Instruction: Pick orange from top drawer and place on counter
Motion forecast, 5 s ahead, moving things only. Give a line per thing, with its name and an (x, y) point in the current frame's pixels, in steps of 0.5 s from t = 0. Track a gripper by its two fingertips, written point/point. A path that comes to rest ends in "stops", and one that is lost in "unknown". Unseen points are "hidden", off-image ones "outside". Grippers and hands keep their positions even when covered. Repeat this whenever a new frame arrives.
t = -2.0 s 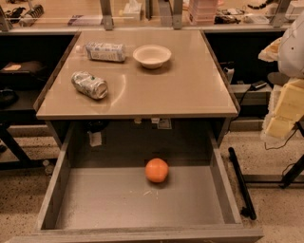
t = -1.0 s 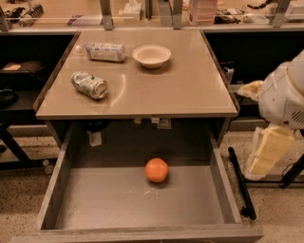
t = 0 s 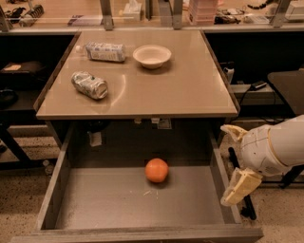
robot gripper: (221, 128)/(225, 203) (211, 131)/(213, 202) (194, 135)/(194, 197) (176, 143)/(172, 191) (171, 148)/(166, 193) (170, 149)/(164, 197) (169, 150)/(161, 201) (163, 149)/(157, 199) (158, 152)/(152, 194) (155, 158)/(150, 187) (154, 161)/(149, 185)

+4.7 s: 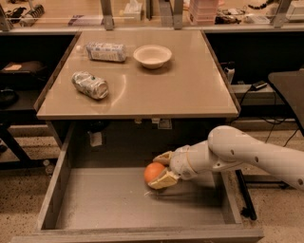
orange: (156, 174) (156, 175) (155, 175) (157, 168) (164, 155) (180, 129) (185, 115) (184, 102) (186, 80) (182, 70) (178, 70)
robot gripper: (154, 160)/(149, 185) (154, 161)/(149, 185) (153, 161)/(149, 186) (155, 154)/(150, 180) (163, 140)/(158, 168) (178, 111)/(173, 144) (182, 97)/(177, 130) (182, 84)/(177, 116) (184, 63)/(179, 93) (181, 55)/(175, 80) (178, 56)/(172, 80)

